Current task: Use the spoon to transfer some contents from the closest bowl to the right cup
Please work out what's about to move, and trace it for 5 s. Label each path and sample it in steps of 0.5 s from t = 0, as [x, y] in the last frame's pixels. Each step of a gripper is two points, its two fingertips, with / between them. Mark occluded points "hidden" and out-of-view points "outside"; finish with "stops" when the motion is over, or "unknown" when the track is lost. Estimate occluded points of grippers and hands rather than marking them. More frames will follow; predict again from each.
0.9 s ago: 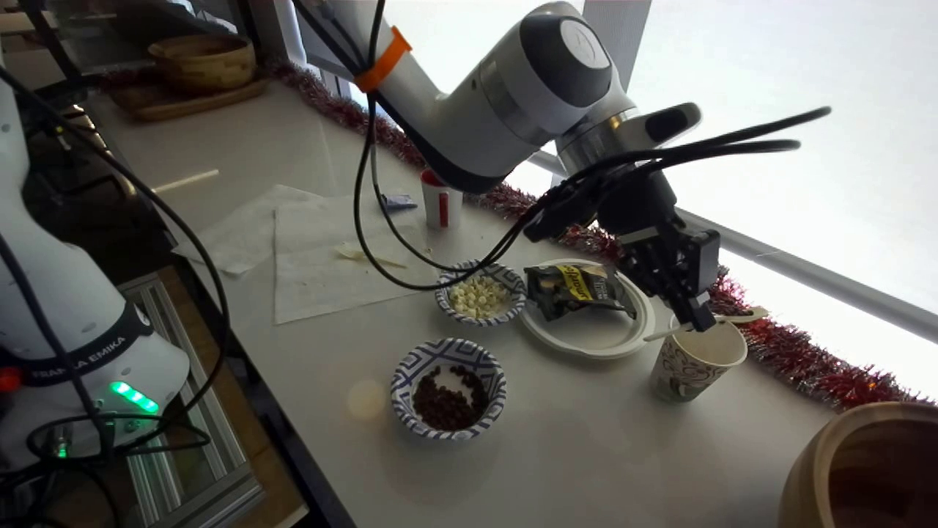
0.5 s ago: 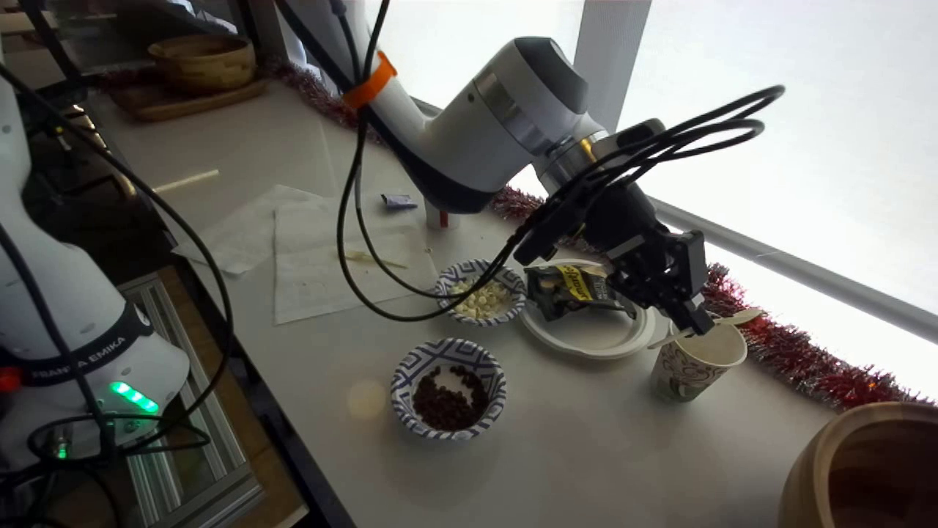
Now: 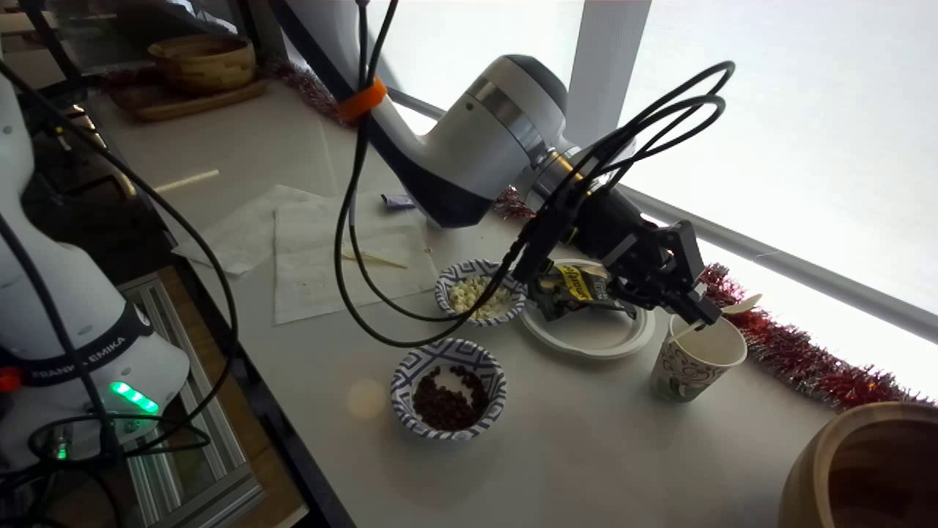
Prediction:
cream plastic spoon: [717, 317] [719, 321] [696, 295] [636, 269] [525, 236] [442, 212] [403, 207] [380, 214] [391, 246] [400, 276] [401, 287]
gripper: [714, 316]/[705, 320] [718, 319]/[710, 325] [698, 309]/[690, 312] [648, 267]/[640, 268] [523, 253]/[516, 251] [418, 192]/[411, 189] [409, 188]/[402, 185] [363, 226]/[356, 224] [378, 255]/[372, 252] [402, 281]/[397, 278] [395, 290]/[376, 281]

